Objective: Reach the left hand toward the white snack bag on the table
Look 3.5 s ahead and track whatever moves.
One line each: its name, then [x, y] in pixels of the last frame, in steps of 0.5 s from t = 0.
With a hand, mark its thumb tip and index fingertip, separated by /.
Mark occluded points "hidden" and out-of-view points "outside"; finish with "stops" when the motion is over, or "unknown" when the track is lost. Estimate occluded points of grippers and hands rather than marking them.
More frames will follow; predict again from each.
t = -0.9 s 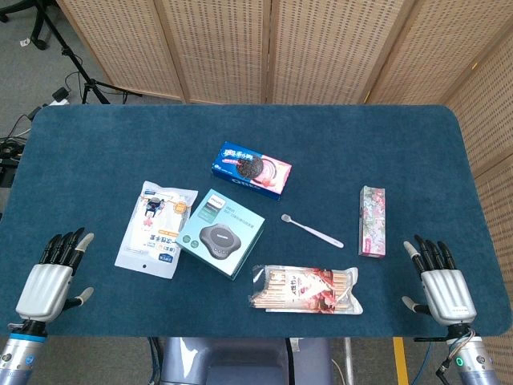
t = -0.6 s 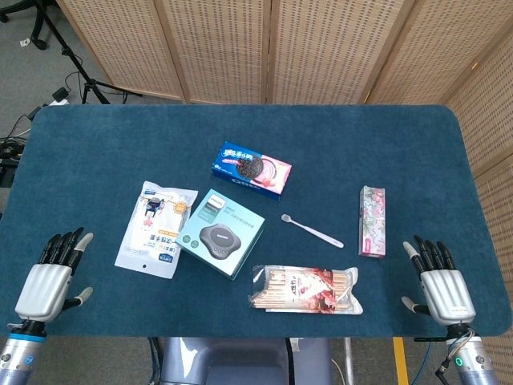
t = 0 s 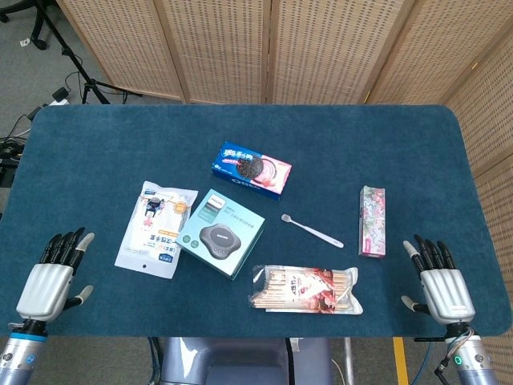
left robot hand: [91, 287]/[93, 234] [94, 288]/[95, 236] [107, 276]/[119, 239] [135, 272]/[155, 240] [153, 271]/[175, 244] [165, 270]/[186, 244] [171, 269]/[191, 243] [170, 269]/[191, 243]

